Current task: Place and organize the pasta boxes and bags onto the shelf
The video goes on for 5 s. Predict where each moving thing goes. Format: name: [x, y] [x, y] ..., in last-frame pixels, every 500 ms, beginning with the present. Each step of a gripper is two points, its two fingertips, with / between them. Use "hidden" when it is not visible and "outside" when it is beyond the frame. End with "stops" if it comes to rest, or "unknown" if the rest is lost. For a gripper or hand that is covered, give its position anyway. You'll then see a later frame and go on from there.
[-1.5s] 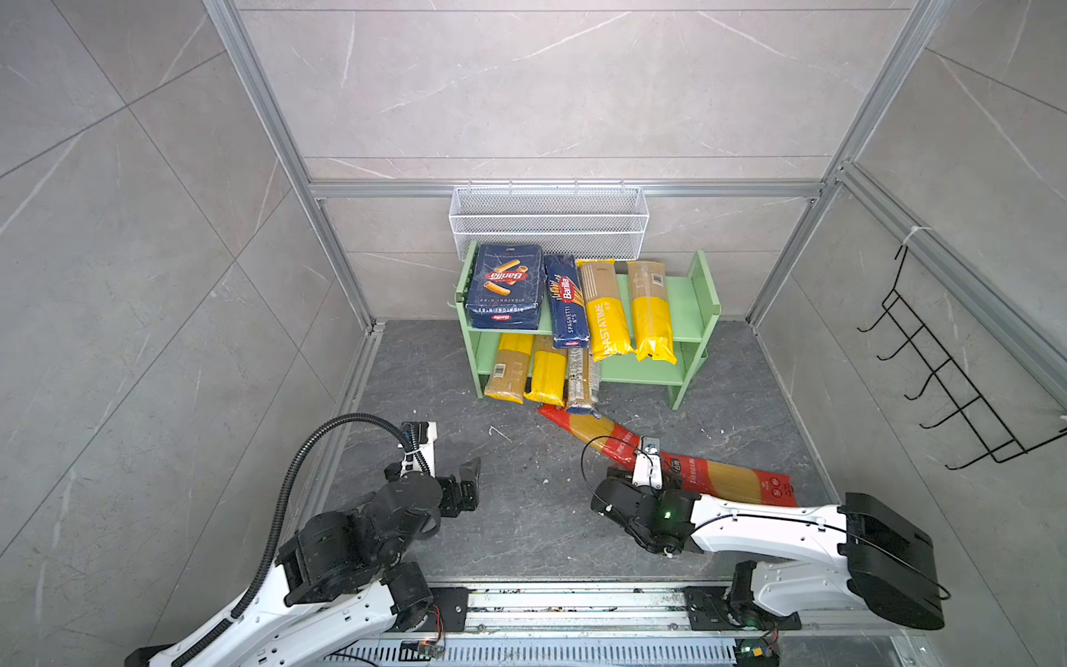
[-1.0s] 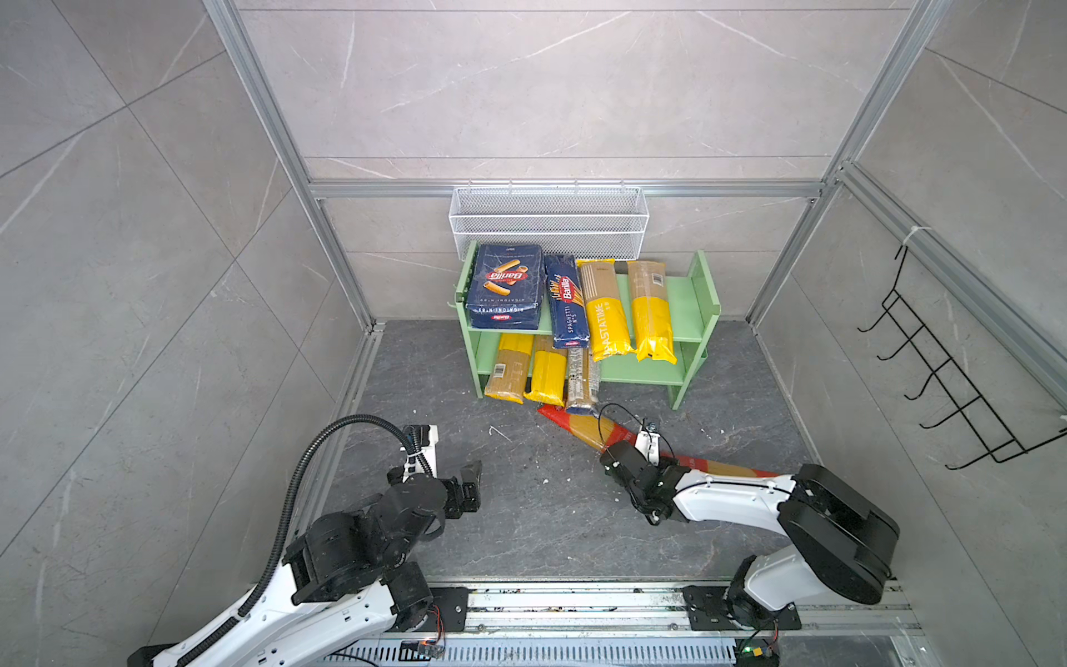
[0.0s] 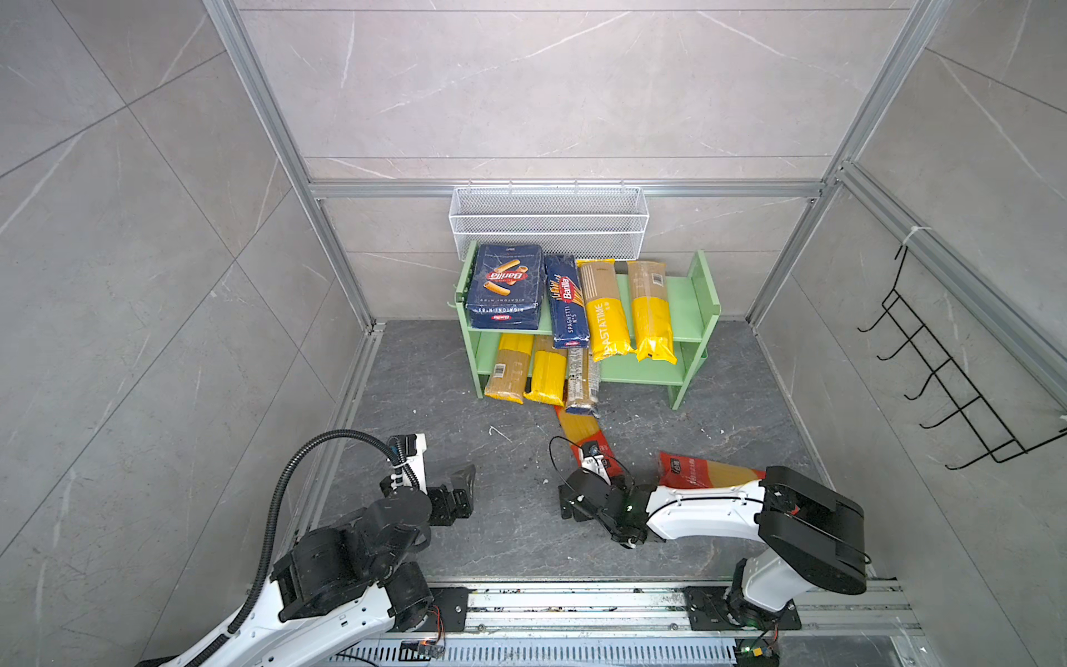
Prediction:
red spaghetti bag A: [587, 440] [584, 435] [580, 429] [577, 424] [577, 419] [570, 429] [577, 471] [598, 509] [629, 512] [627, 504] [631, 498]
robot's left gripper: [426, 471]/[474, 469] [428, 471]/[477, 469] [435, 469]/[483, 468] [436, 467]/[485, 466] [437, 469]/[485, 468] [437, 472]/[485, 470] [437, 477]/[484, 475] [438, 478]/[485, 476] [442, 476]/[489, 474] stops
robot's right gripper: [562, 491]/[602, 483] [572, 477]/[614, 467] [581, 464]/[619, 459] [571, 461]/[610, 455] [578, 460]/[594, 459] [579, 478]/[584, 477] [593, 526]/[599, 524] [626, 566]/[632, 564] [652, 562]/[658, 561] [661, 558]/[667, 556] [667, 549]/[672, 547]

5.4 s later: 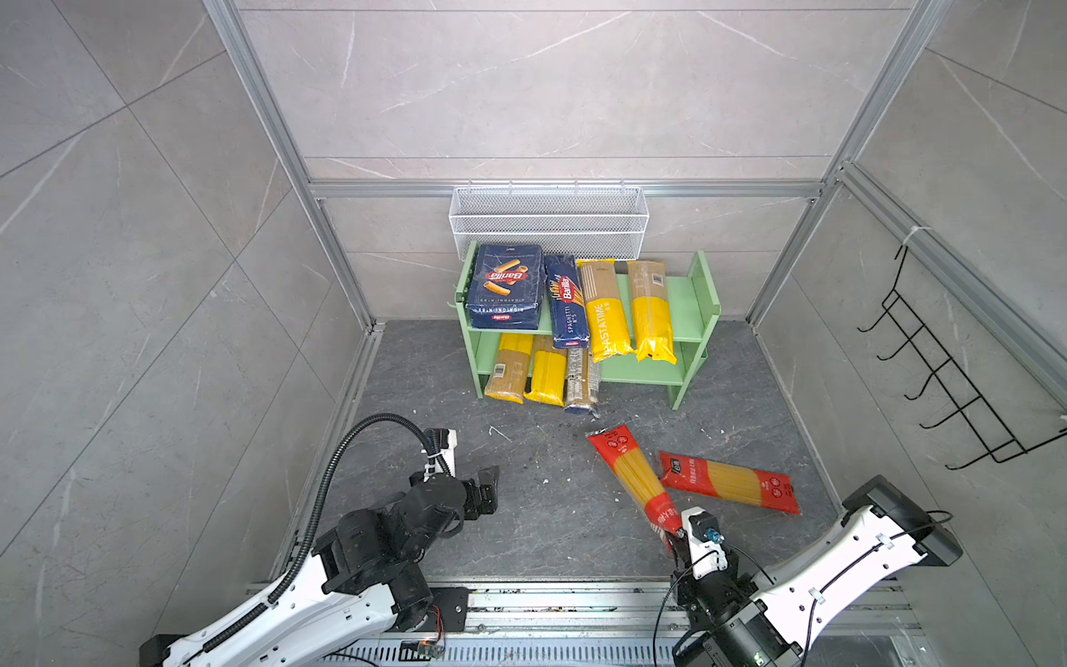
red spaghetti bag A: [638, 480] [667, 449] [673, 442] [660, 432] [634, 417] [630, 395] [627, 375] [622, 360] [616, 357] [611, 358] [613, 367]
robot's left gripper: [451, 471]/[498, 470] [455, 462]/[504, 462] [466, 454]/[515, 457] [466, 450]/[515, 454] [449, 448]/[499, 450] stops
robot's right gripper: [669, 531]/[675, 529] [685, 498]/[690, 497] [687, 488]/[692, 489] [672, 478]/[678, 478] [644, 451]/[649, 450] [640, 428]/[645, 428] [631, 409]/[636, 410] [621, 397]/[625, 398] [609, 386]/[613, 387] [596, 397]/[626, 402] [604, 407]/[644, 413]

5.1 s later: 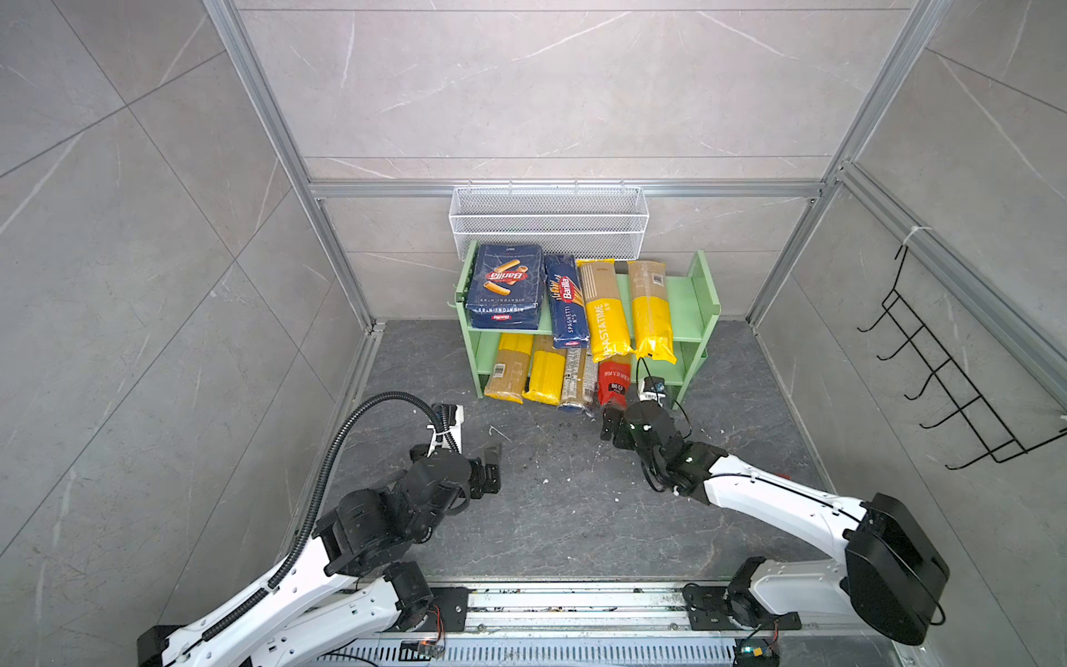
red spaghetti bag B: hidden [727, 482] [727, 482] [727, 482] hidden hidden [712, 477] [711, 475] [710, 470] [704, 460] [695, 460]
robot's left gripper: [450, 445]/[501, 448] [506, 454]/[551, 469] [544, 452]/[585, 472] [498, 458]/[541, 476] [491, 461]/[535, 478] [487, 461]/[531, 477] [490, 461]/[534, 477] [492, 459]/[536, 475] [487, 458]/[531, 473] stops
robot's right gripper: [604, 412]/[645, 417] [661, 445]/[707, 457] [697, 475]/[746, 495] [673, 477]/[717, 493] [634, 475]/[675, 486] [626, 458]/[669, 468] [688, 454]/[729, 477] [681, 457]/[717, 480] [678, 452]/[696, 464] [666, 450]/[667, 451] [639, 453]/[655, 459]

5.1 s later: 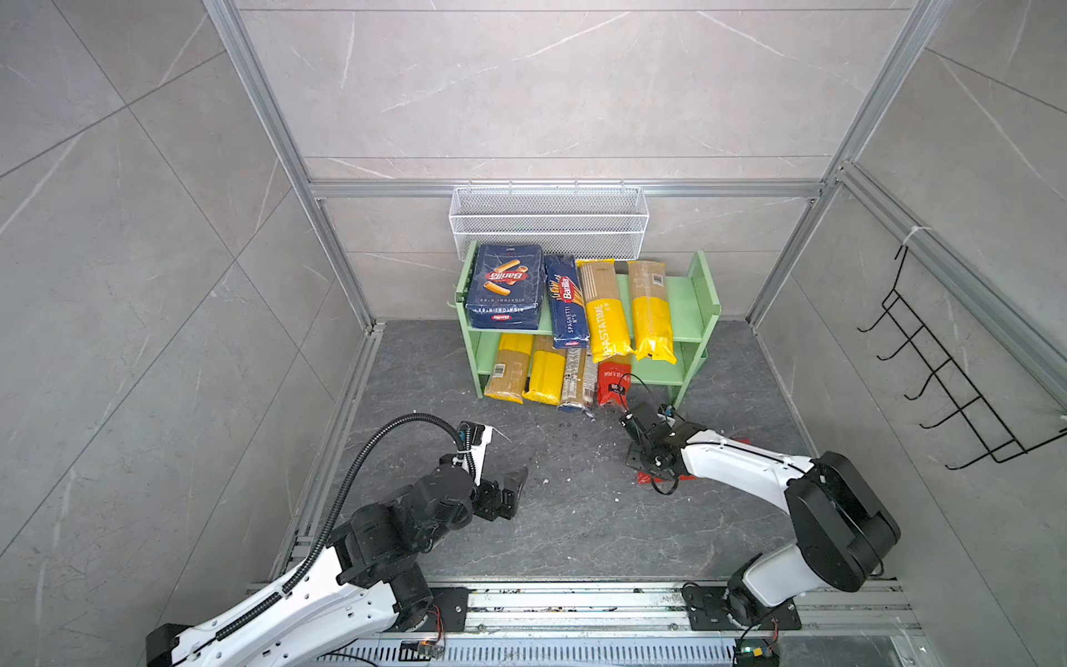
red spaghetti bag B: [694, 460] [690, 460] [675, 461] [660, 462] [625, 464] [590, 466] [573, 467] [572, 466] [572, 465] [571, 475] [567, 491]
robot's left gripper: [482, 458]/[527, 473] [481, 458]/[526, 473] [477, 458]/[522, 473] [469, 460]/[515, 473] [447, 460]/[494, 467] [447, 461]/[494, 467] [499, 486]/[536, 491] [539, 508]/[574, 516] [534, 499]/[566, 501] [527, 496]/[557, 495] [521, 483]/[550, 480]
robot's right gripper: [636, 457]/[655, 463] [628, 465]/[651, 464] [643, 469]/[650, 468] [620, 476]/[621, 476] [531, 477]/[531, 477] [550, 484]/[574, 477] [617, 460]/[640, 461] [617, 444]/[638, 447] [610, 437]/[631, 440] [620, 457]/[641, 460] [596, 497]/[618, 495]

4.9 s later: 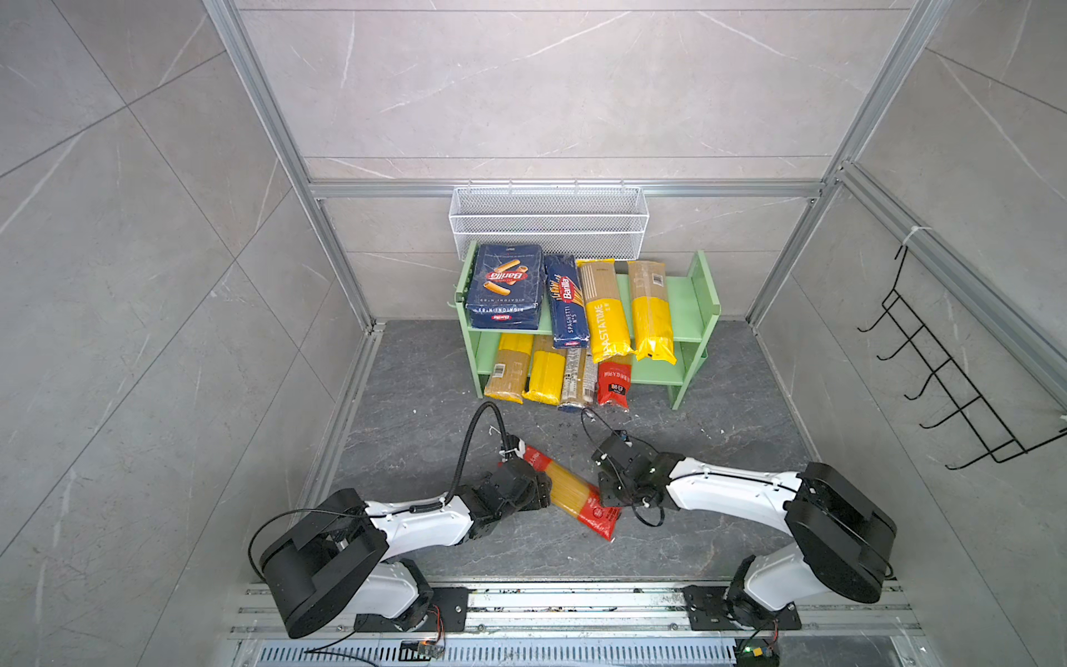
red spaghetti bag B: [568, 490] [559, 493] [549, 485] [549, 485] [549, 485] [549, 485] [546, 482] [567, 489] [605, 503] [651, 491] [674, 469]
robot's left gripper: [522, 485]/[551, 482] [510, 475]/[544, 471] [470, 471]/[511, 466] [456, 487]/[498, 480] [455, 486]/[497, 479] [452, 487]/[495, 480] [447, 486]/[490, 479] [442, 487]/[486, 479] [443, 484]/[488, 477] [448, 472]/[493, 468] [463, 462]/[509, 460]
robot's right gripper: [600, 491]/[622, 490] [583, 510]/[621, 500] [575, 548]/[613, 525] [573, 549]/[611, 524] [578, 546]/[615, 520] [563, 532]/[598, 508] [557, 525]/[577, 513] [562, 545]/[573, 538] [617, 551]/[628, 545] [659, 539]/[674, 536] [678, 516]/[693, 517]

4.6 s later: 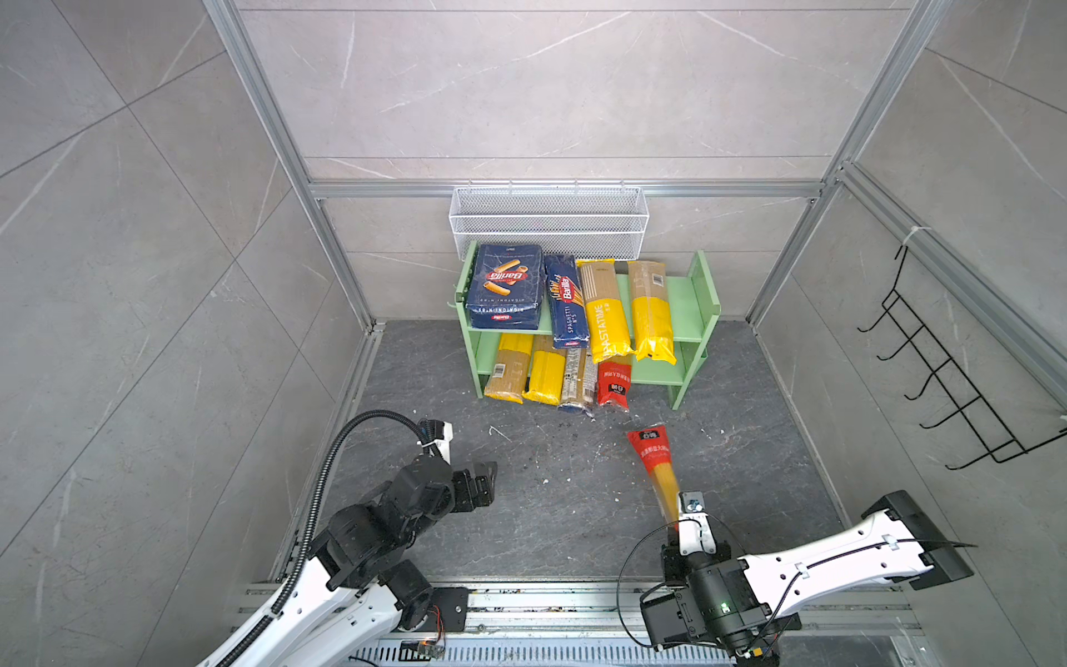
red spaghetti bag B: [665, 484] [677, 464] [680, 445] [670, 424] [661, 397] [658, 379] [655, 366] stops
robot's left gripper: [451, 470]/[497, 467] [465, 461]/[510, 460] [475, 459]/[519, 459] [476, 459]/[520, 460] [474, 452]/[520, 453] [477, 448]/[523, 450] [480, 445]/[526, 448] [481, 442]/[527, 445] [479, 441]/[525, 443] [473, 441]/[520, 443] [468, 446]/[514, 448]
robot's right gripper: [672, 530]/[686, 529] [678, 511]/[693, 513] [688, 487]/[703, 489] [666, 463]/[681, 464] [662, 435]/[675, 436] [651, 407]/[663, 409] [647, 385]/[659, 388] [650, 376]/[661, 379] [643, 378]/[671, 385] [646, 387]/[686, 396] [648, 405]/[691, 413]

